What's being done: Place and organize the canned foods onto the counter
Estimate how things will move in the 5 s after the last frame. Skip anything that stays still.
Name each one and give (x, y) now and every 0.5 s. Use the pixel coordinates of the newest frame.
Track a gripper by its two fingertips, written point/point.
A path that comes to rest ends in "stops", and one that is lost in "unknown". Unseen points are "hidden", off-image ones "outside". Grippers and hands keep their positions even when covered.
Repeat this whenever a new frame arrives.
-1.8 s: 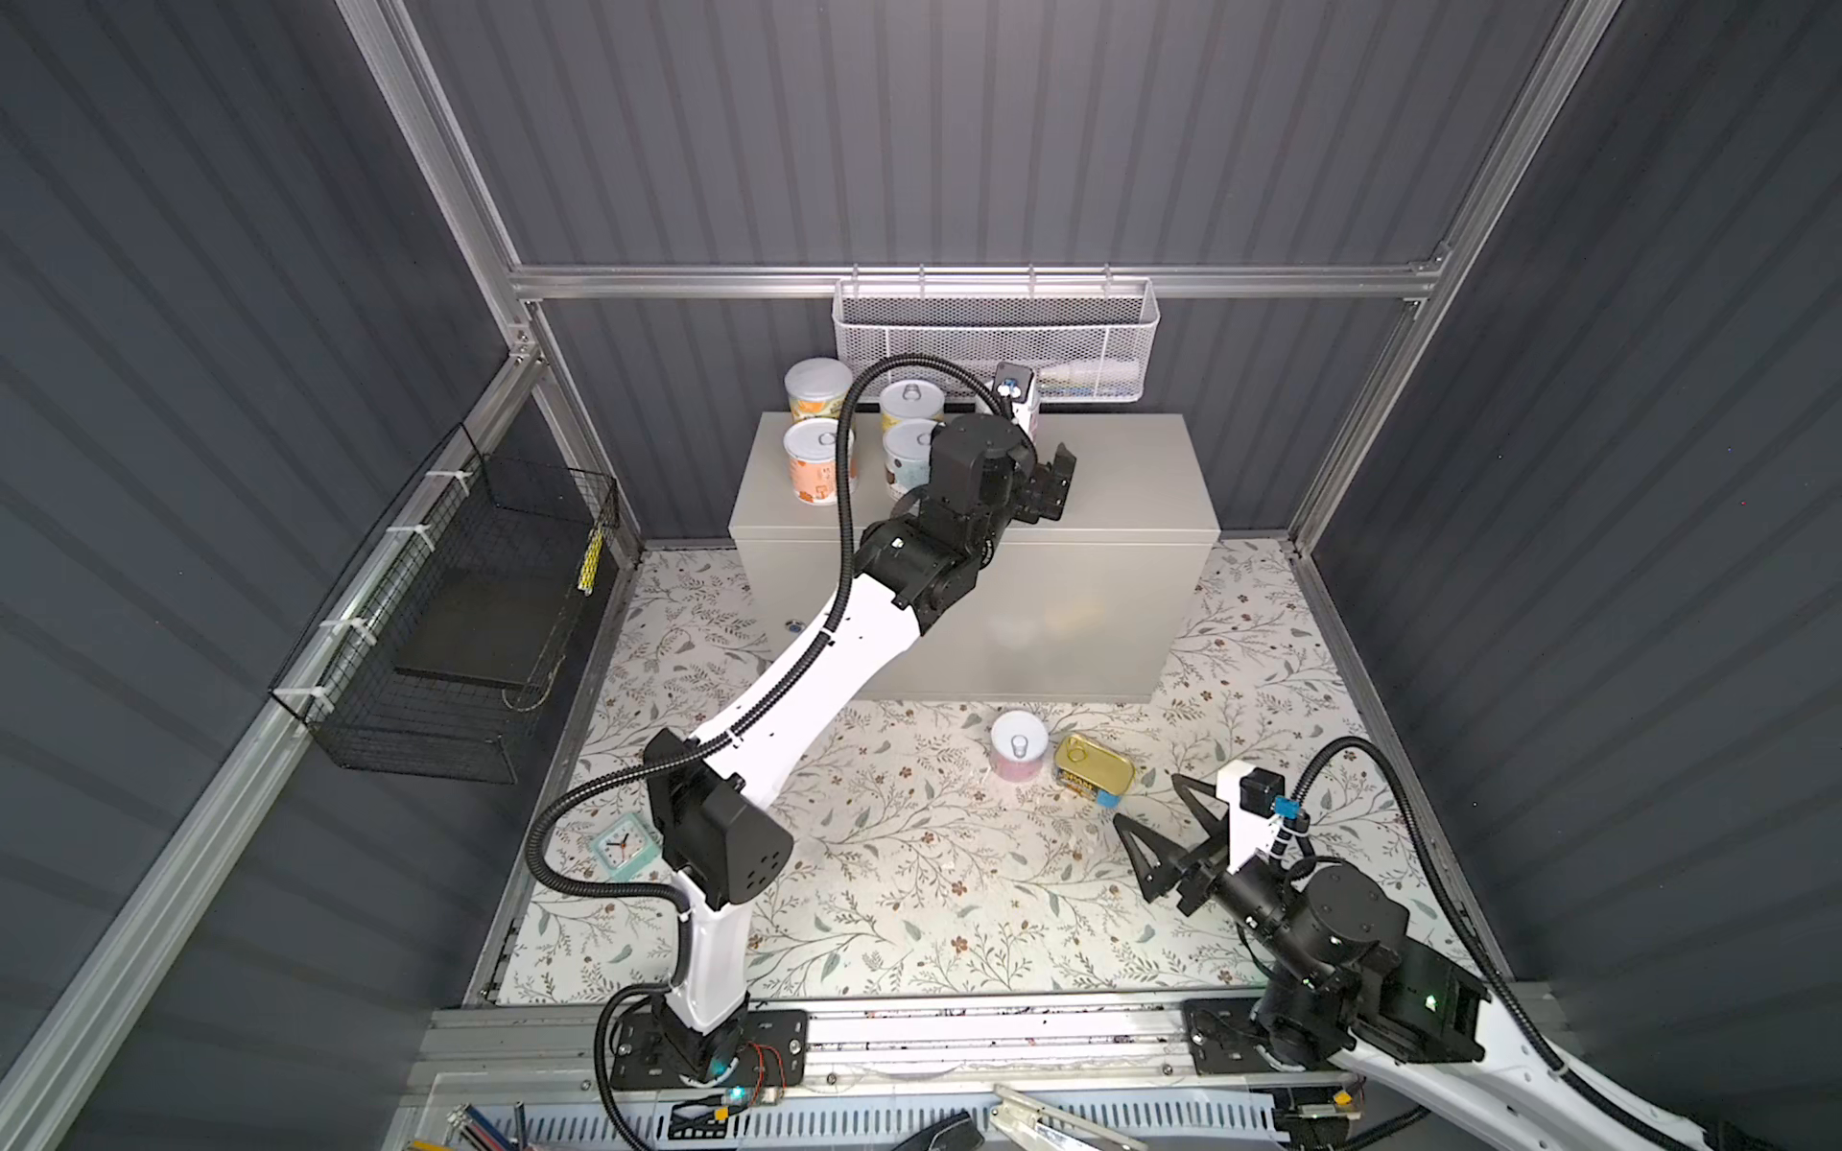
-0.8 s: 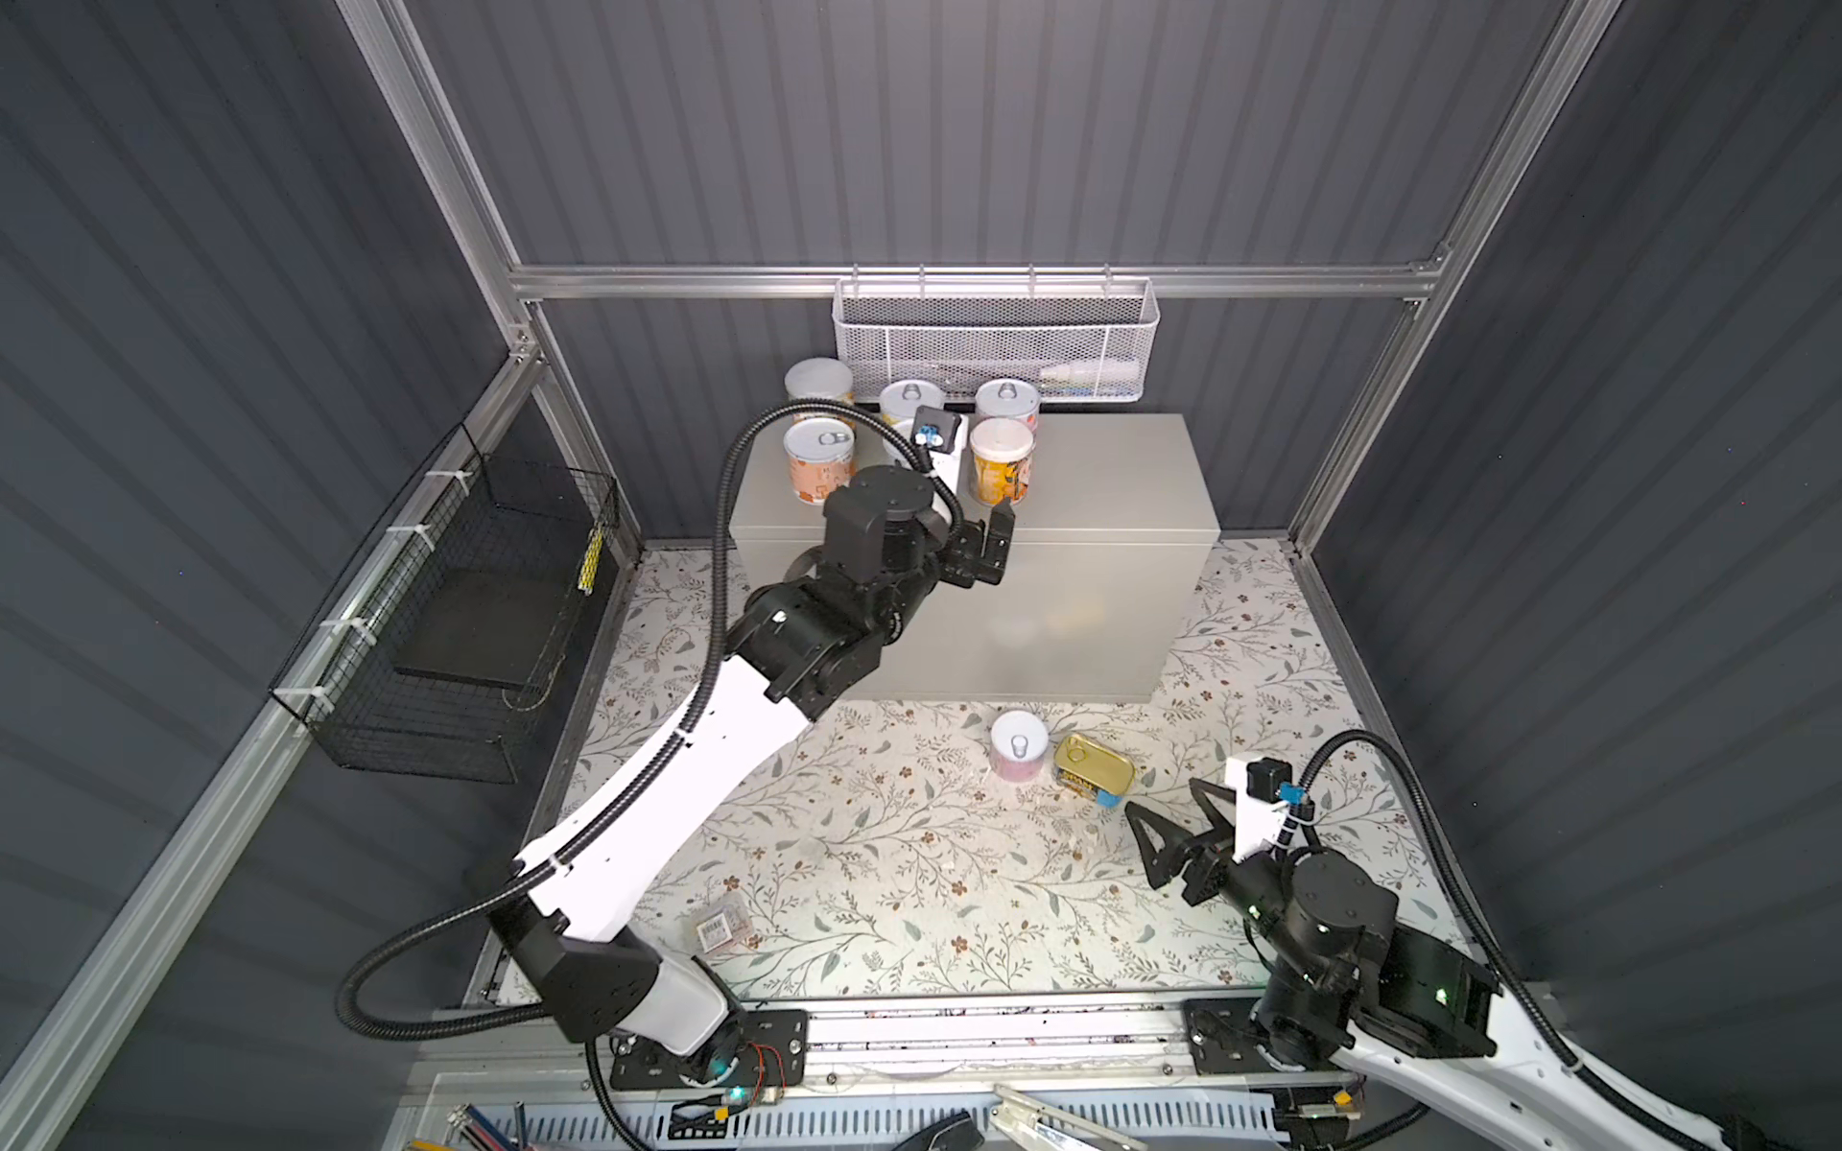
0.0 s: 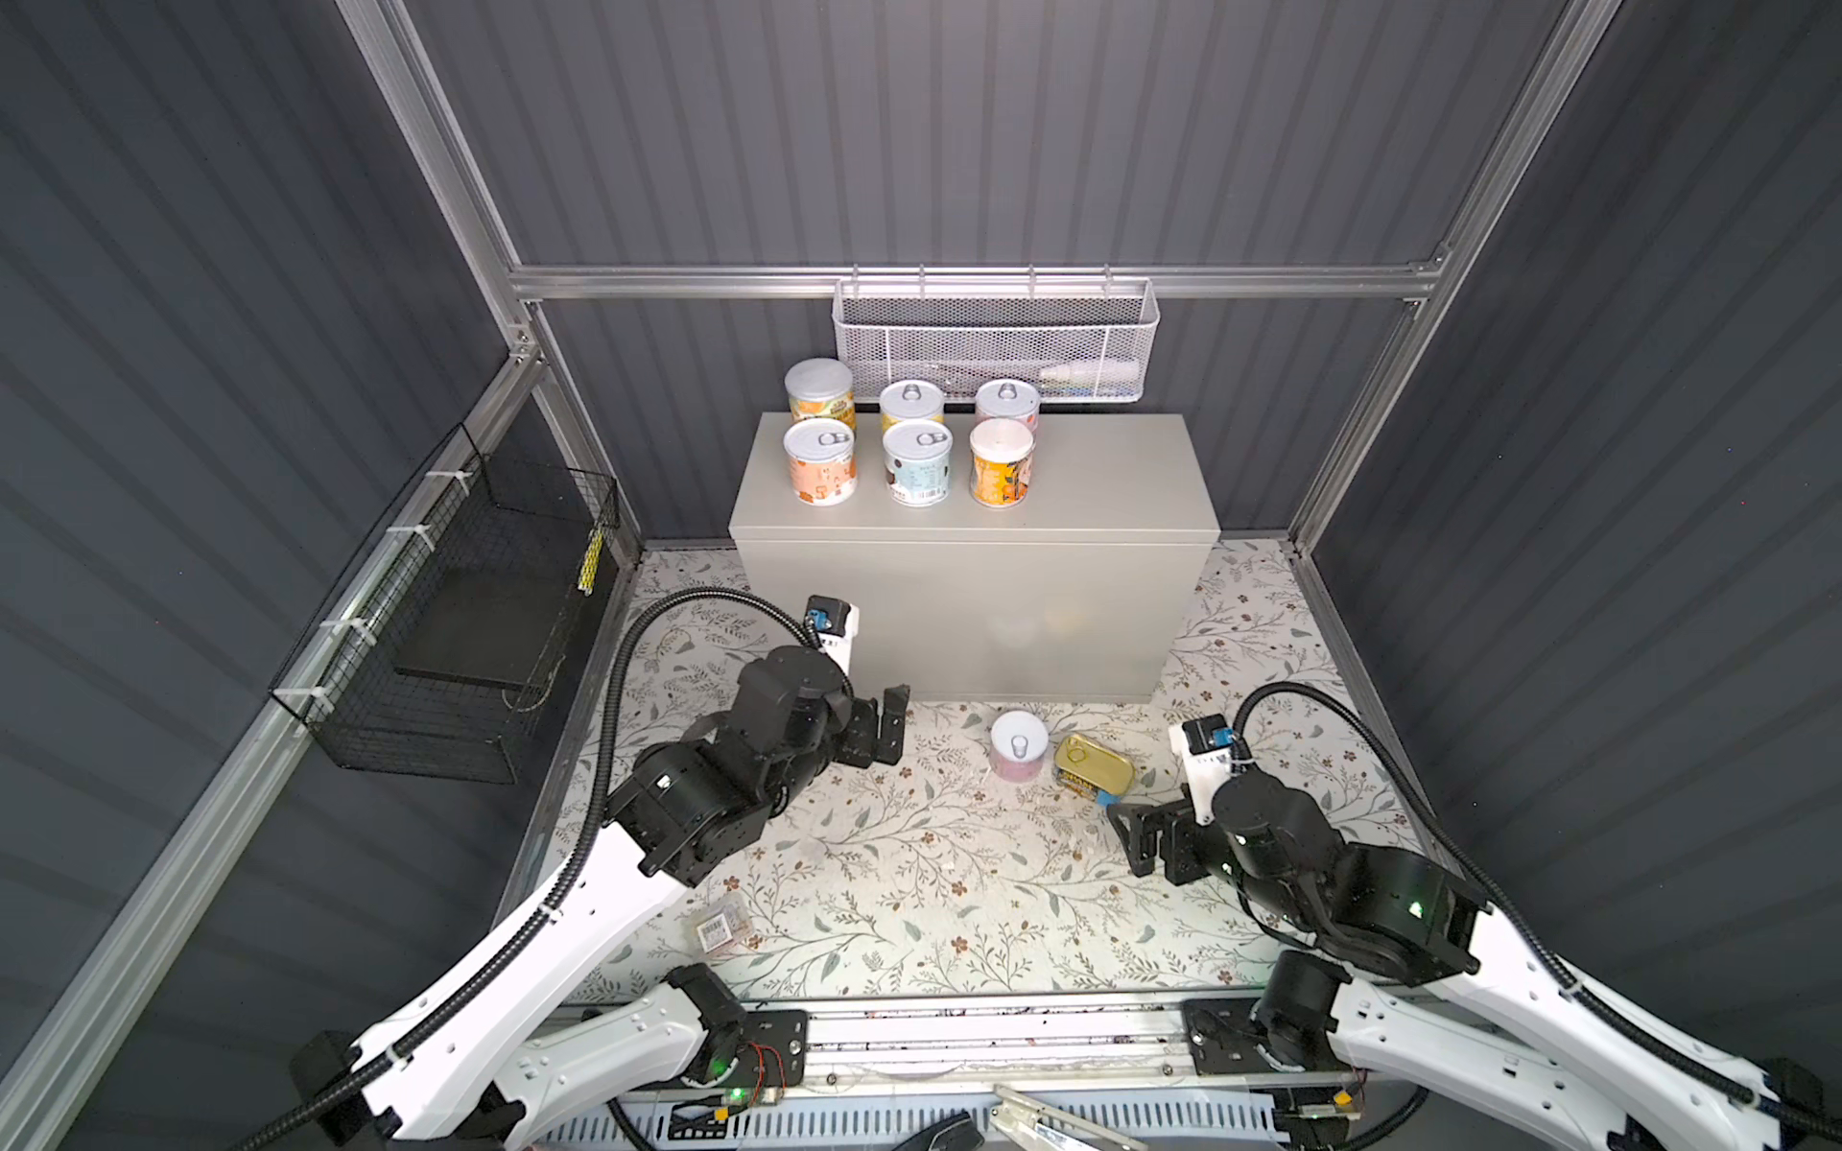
robot's left gripper: (822, 674)/(907, 693) (853, 734)/(928, 749) (886, 743)/(953, 771) (890, 745)/(955, 775) (888, 746)/(954, 775) (886, 754)/(951, 782) stops
robot's right gripper: (1109, 809)/(1182, 789) (1106, 810)/(1178, 800) (1106, 781)/(1179, 773) (1106, 786)/(1178, 775) (1097, 789)/(1166, 772) (1081, 782)/(1143, 759) (1078, 777)/(1133, 752) (1080, 775)/(1127, 751) (1077, 770)/(1118, 748) (1080, 774)/(1114, 758) (1101, 761)/(1140, 749)

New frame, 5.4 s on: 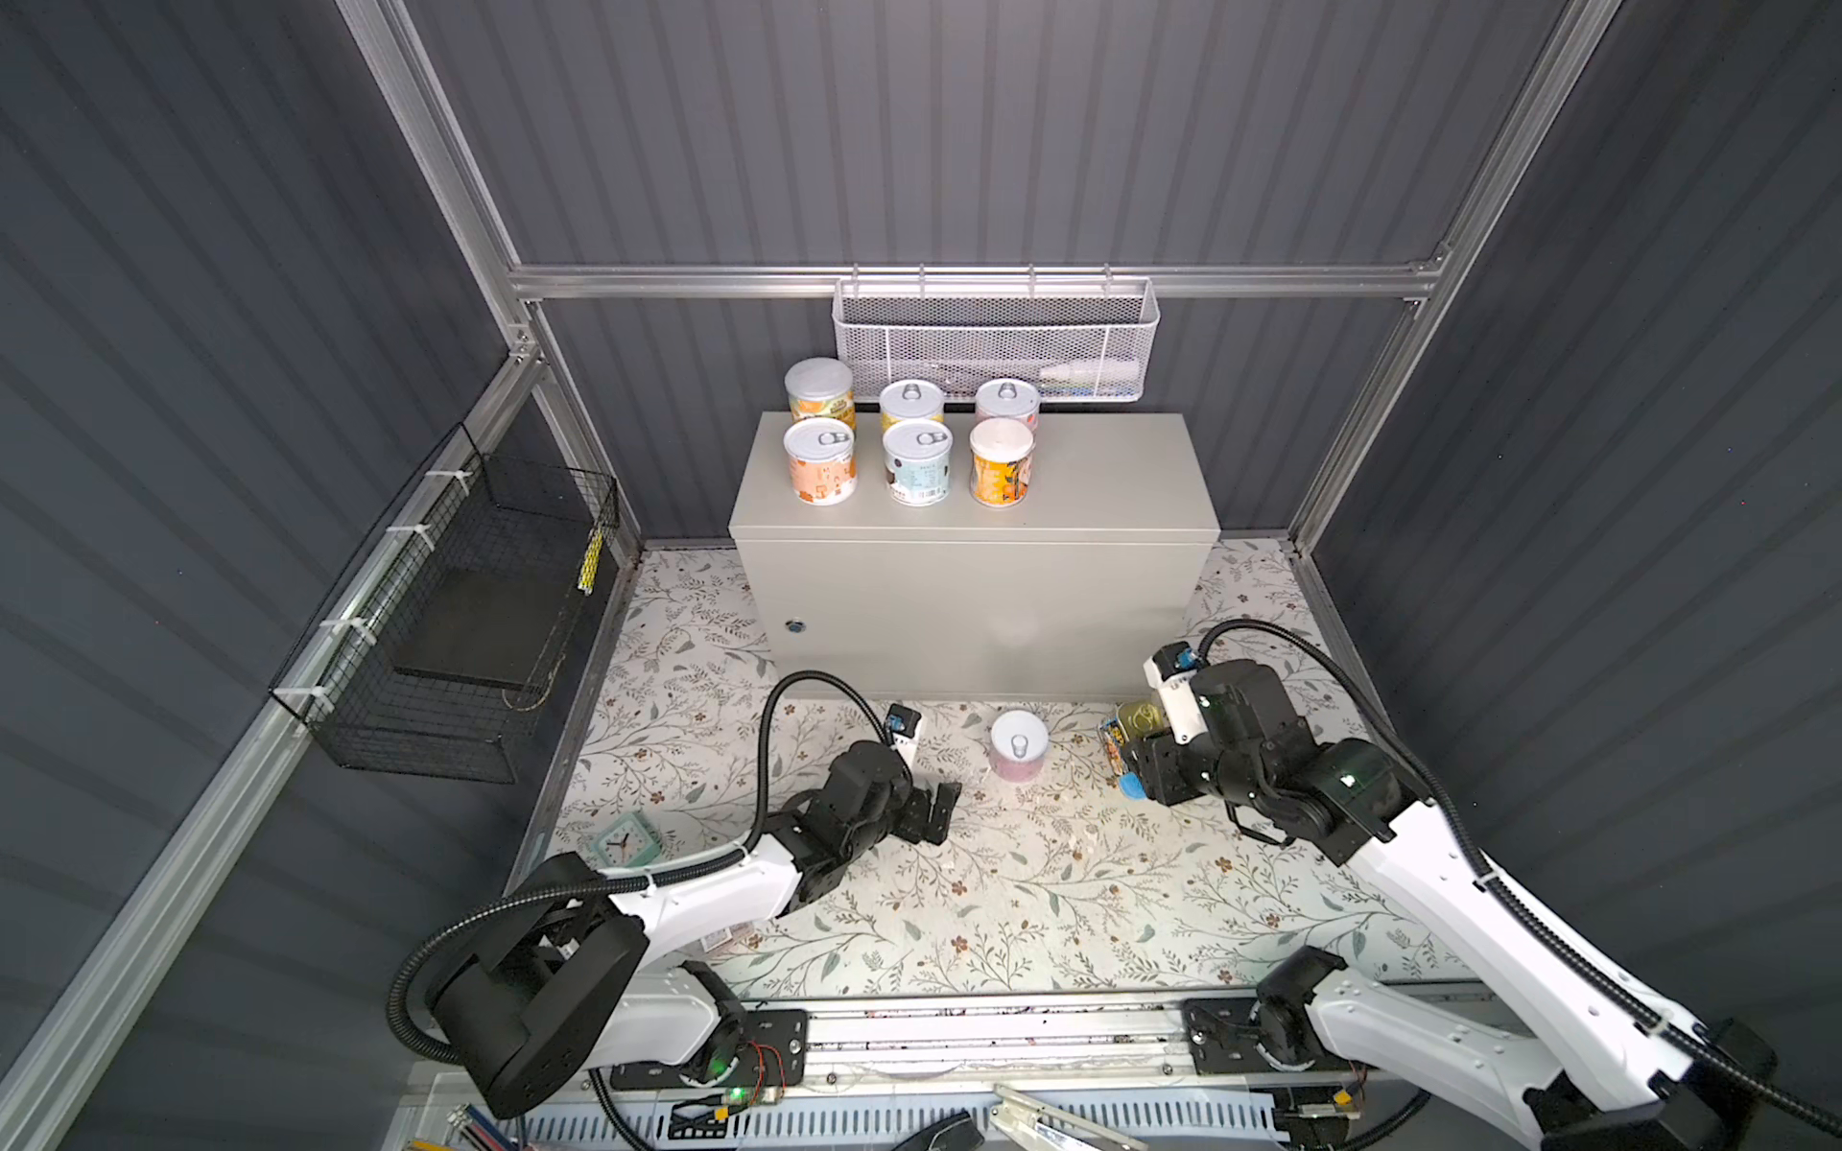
blue rectangular can with gold lid: (1137, 751) (1146, 724) (1155, 698) (1139, 624) (1115, 533) (1105, 429) (1092, 434) (1085, 458) stops
robot's left gripper: (895, 763)/(959, 789) (894, 763)/(958, 788) (894, 763)/(958, 788) (894, 763)/(958, 788) (894, 761)/(959, 787) (895, 762)/(959, 787) (898, 765)/(962, 790) (898, 764)/(962, 790) (902, 763)/(965, 790) (905, 766)/(968, 794) (933, 738)/(996, 760)
robot's right gripper: (1125, 753)/(1165, 741) (1129, 734)/(1170, 720) (1146, 705)/(1188, 688) (1142, 658)/(1185, 642) (1101, 545)/(1148, 528) (1087, 436)/(1134, 422) (1069, 437)/(1113, 424) (1057, 426)/(1137, 403) (1169, 516)/(1261, 499) (1175, 694)/(1257, 688) (1145, 762)/(1213, 767)

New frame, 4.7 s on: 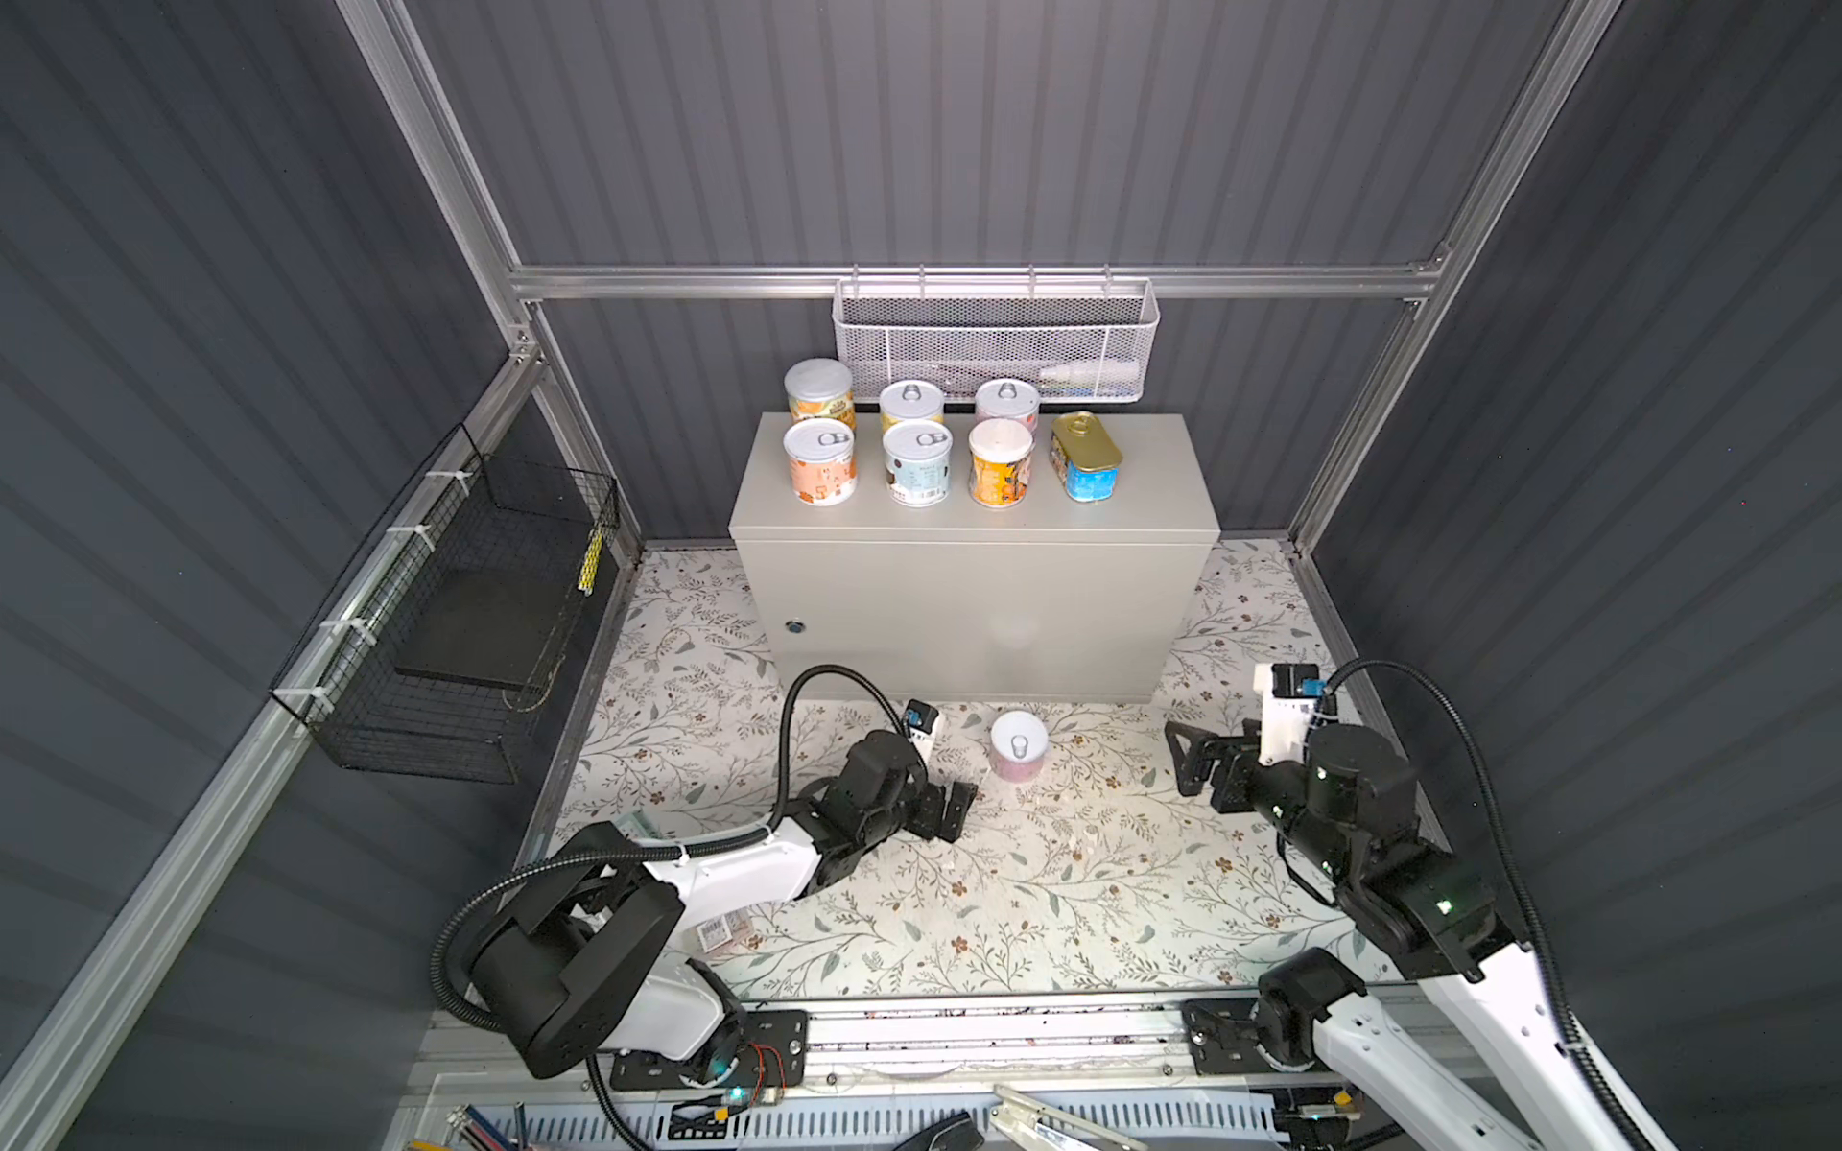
robot's left gripper: (914, 764)/(975, 791) (952, 722)/(1015, 741) (1001, 736)/(1063, 764) (1000, 737)/(1061, 764) (1008, 732)/(1056, 753) (999, 738)/(1048, 759) (987, 730)/(1041, 747) (986, 737)/(1042, 754) (987, 750)/(1042, 765) (984, 763)/(1038, 777) (985, 766)/(1039, 778)
robot's right gripper: (1167, 726)/(1241, 725) (1141, 768)/(1206, 774) (1151, 784)/(1212, 791) (1153, 794)/(1215, 803) (1151, 798)/(1213, 806) (1136, 808)/(1197, 814) (1087, 818)/(1139, 803) (1034, 838)/(1082, 790) (1005, 819)/(1053, 765) (988, 803)/(1037, 748) (970, 796)/(1013, 746)

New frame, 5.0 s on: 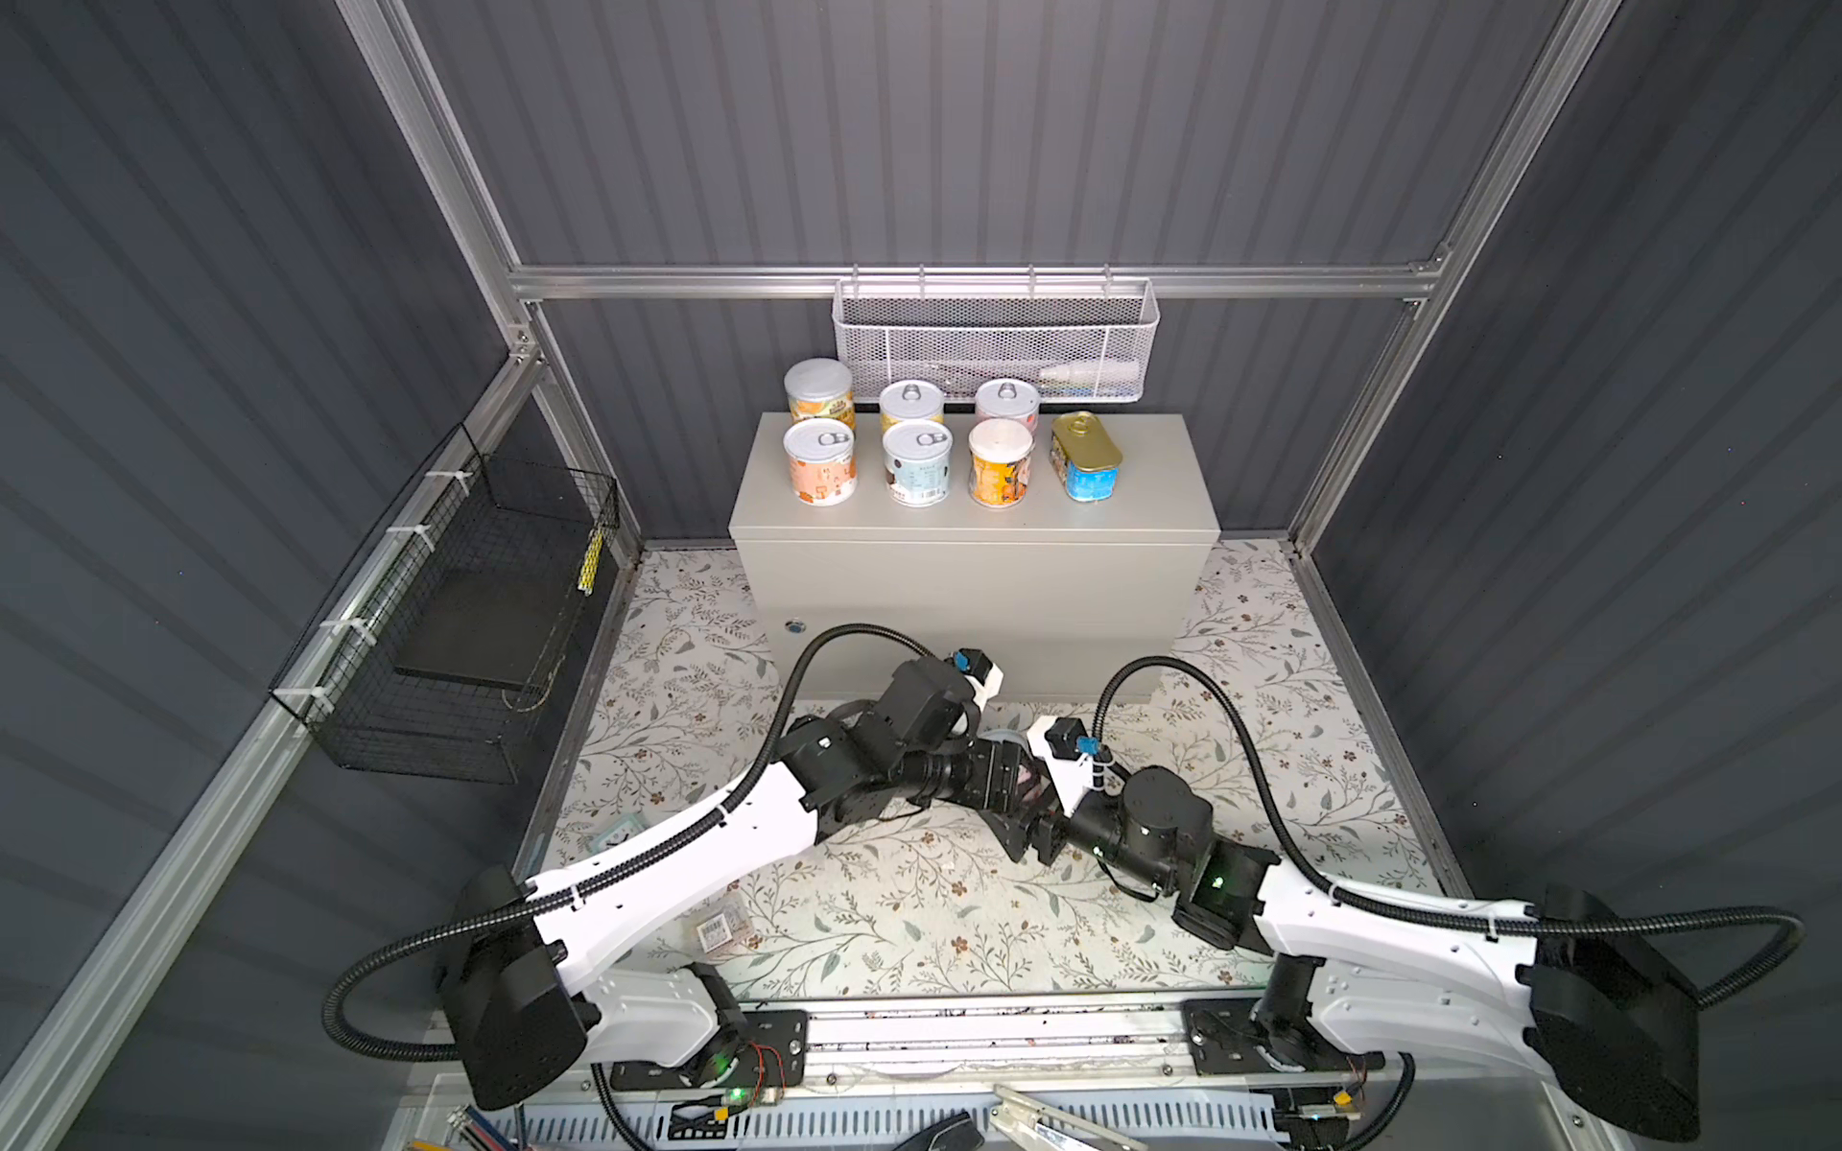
pink round can: (1004, 768) (1004, 767) (1004, 765) (1036, 759) (1074, 740) (1125, 662) (1150, 532) (1157, 478) stops
robot's left gripper: (985, 766)/(1039, 778) (985, 763)/(1038, 775) (970, 758)/(1041, 773) (947, 748)/(1021, 763) (856, 748)/(934, 761) (866, 775)/(938, 795) (859, 779)/(929, 805) stops
robot's right gripper: (970, 796)/(1013, 746) (970, 792)/(1007, 748) (975, 787)/(1014, 746) (990, 780)/(1031, 741) (1035, 761)/(1082, 724) (1080, 681)/(1138, 643) (1115, 550)/(1182, 521) (1093, 489)/(1154, 470) (1135, 464)/(1196, 452) (1109, 472)/(1167, 462) (1117, 452)/(1195, 436)

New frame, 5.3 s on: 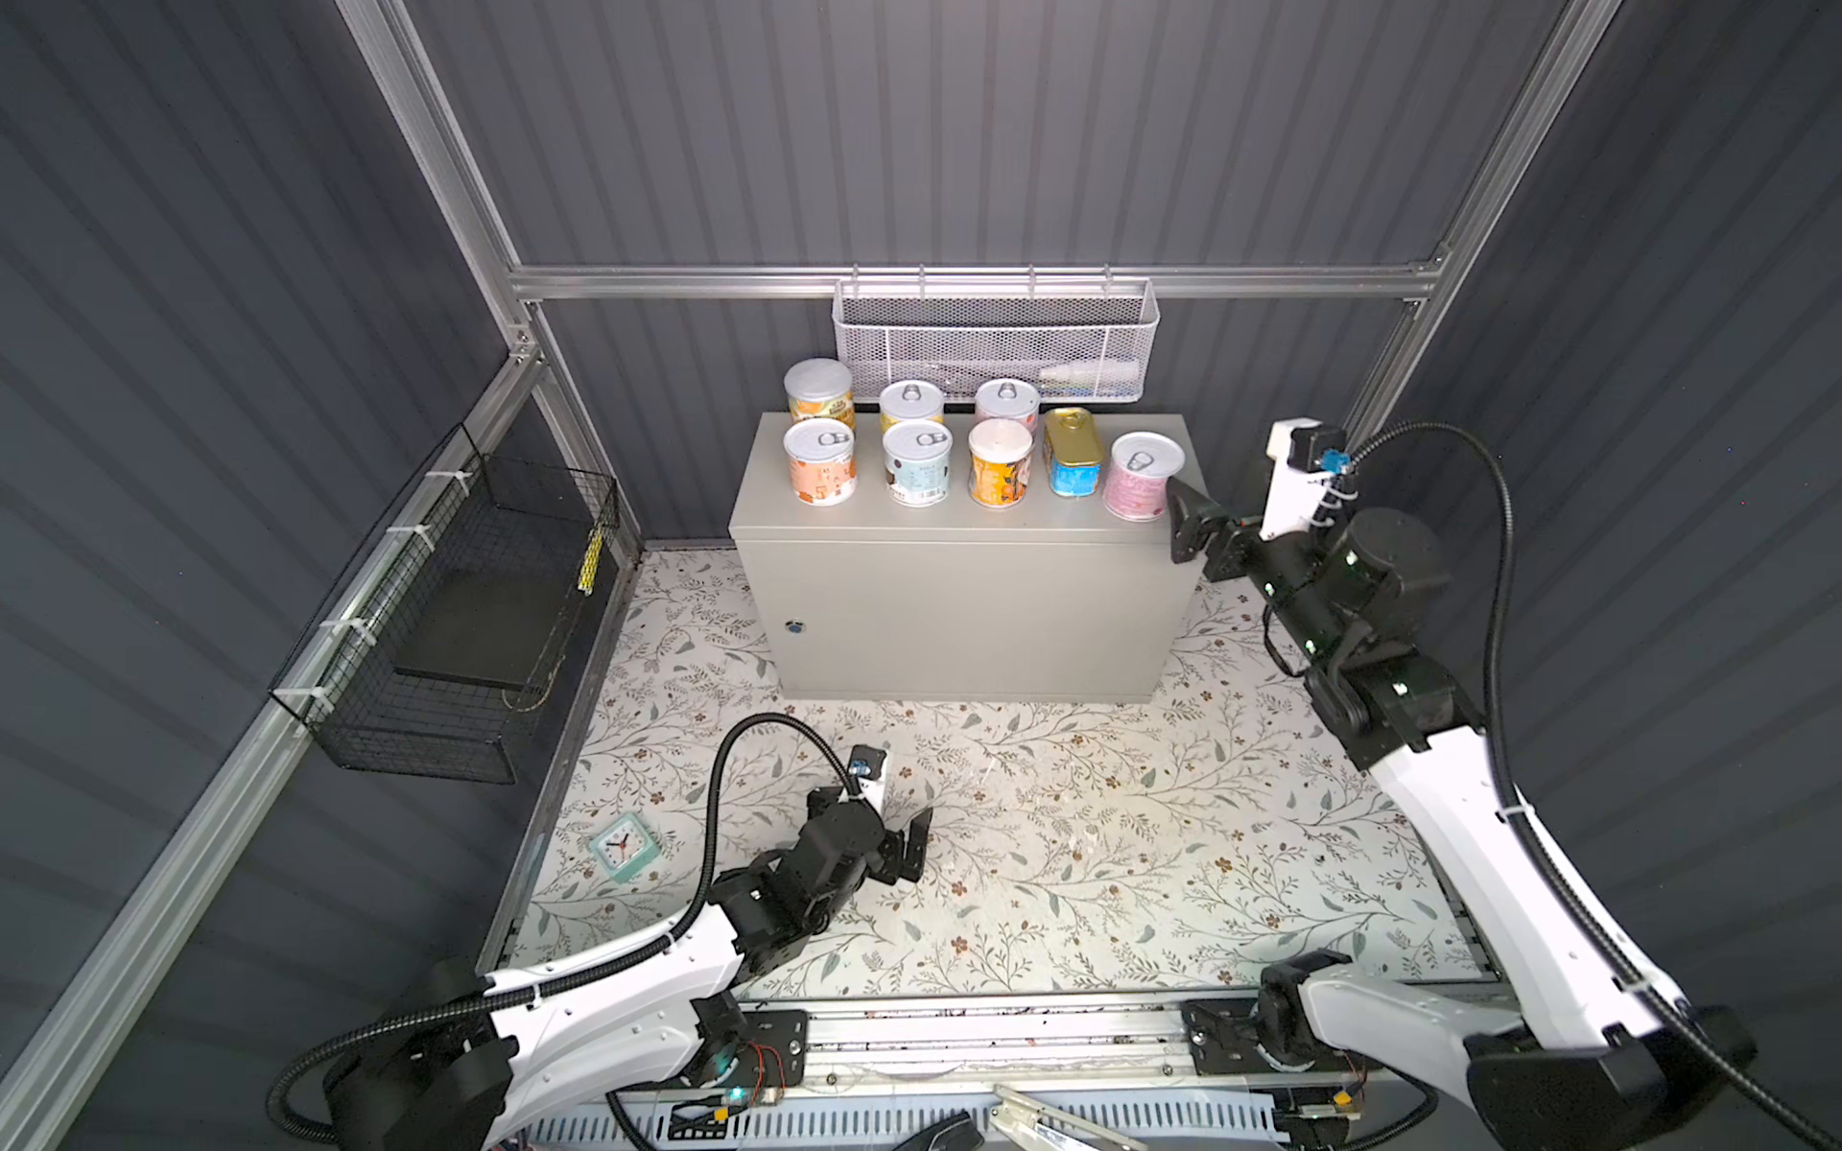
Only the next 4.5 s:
robot's left gripper: (860, 789)/(930, 813) (854, 784)/(925, 808) (851, 786)/(922, 811) (850, 784)/(921, 809) (793, 735)/(872, 747) (737, 716)/(807, 721) (708, 714)/(779, 709) (706, 693)/(774, 687) stops
robot's right gripper: (1168, 482)/(1256, 467) (1199, 644)/(1283, 648) (1212, 691)/(1290, 708) (1235, 681)/(1311, 703) (1220, 684)/(1294, 701) (1219, 681)/(1292, 698) (1219, 681)/(1293, 698) (1210, 676)/(1282, 689) (1193, 682)/(1264, 688) (1191, 682)/(1262, 687)

